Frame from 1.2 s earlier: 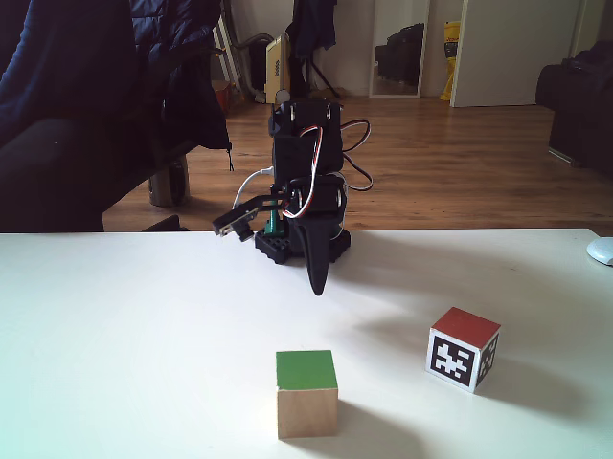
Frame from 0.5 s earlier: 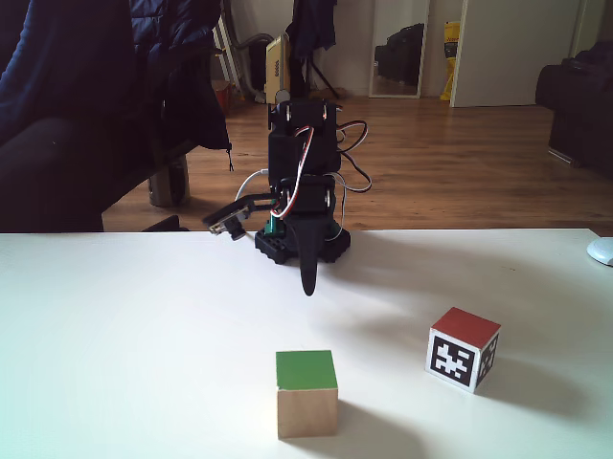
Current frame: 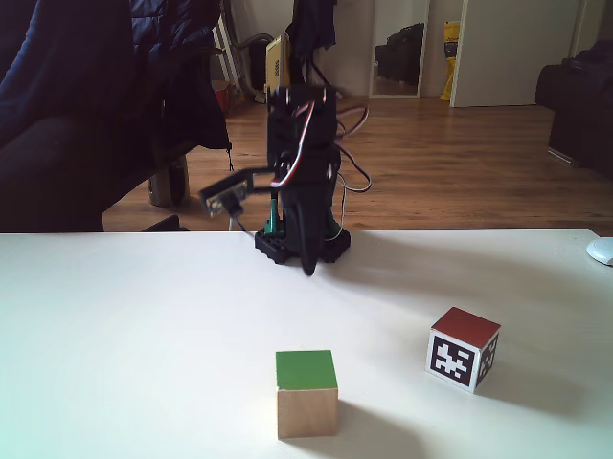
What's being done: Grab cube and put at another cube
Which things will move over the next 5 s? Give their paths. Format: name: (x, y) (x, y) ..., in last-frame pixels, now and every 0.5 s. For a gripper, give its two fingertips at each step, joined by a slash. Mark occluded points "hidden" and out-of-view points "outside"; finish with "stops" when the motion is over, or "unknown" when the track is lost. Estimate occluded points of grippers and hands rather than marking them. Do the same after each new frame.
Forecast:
wooden cube with green top: (306, 394) (306, 394) (306, 394) (306, 394) (306, 394) (306, 394) (306, 394) (318, 374) (377, 309) (434, 270) (468, 272)
gripper: (325, 282)/(327, 278) (333, 273)/(339, 279) (333, 285)/(343, 315) (328, 320)/(335, 370) (325, 343)/(331, 403) (325, 365)/(330, 432) (326, 380)/(329, 436) (326, 379)/(328, 423) (393, 293)/(406, 324) (448, 257)/(470, 283) (474, 267)/(499, 294)

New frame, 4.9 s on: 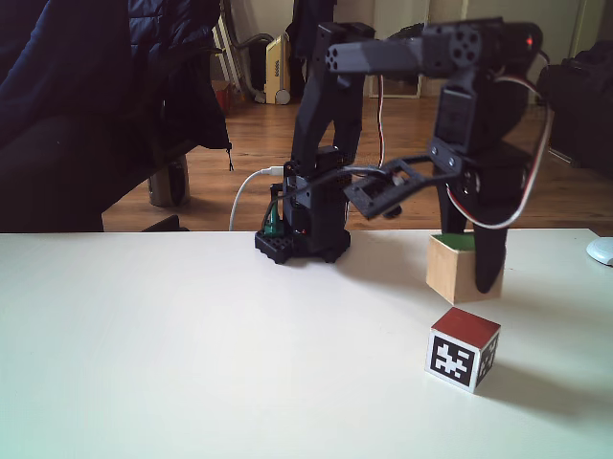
wooden cube with green top: (466, 268) (476, 287) (479, 300) stops
gripper: (470, 261)/(494, 287) (481, 279)/(505, 308) (487, 292)/(511, 323) (482, 296)/(505, 329) (485, 294)/(512, 331) (479, 294)/(509, 338) (488, 271)/(523, 313) (468, 184)/(503, 195) (369, 178)/(373, 156) (328, 272)/(328, 271) (326, 298)/(326, 298)

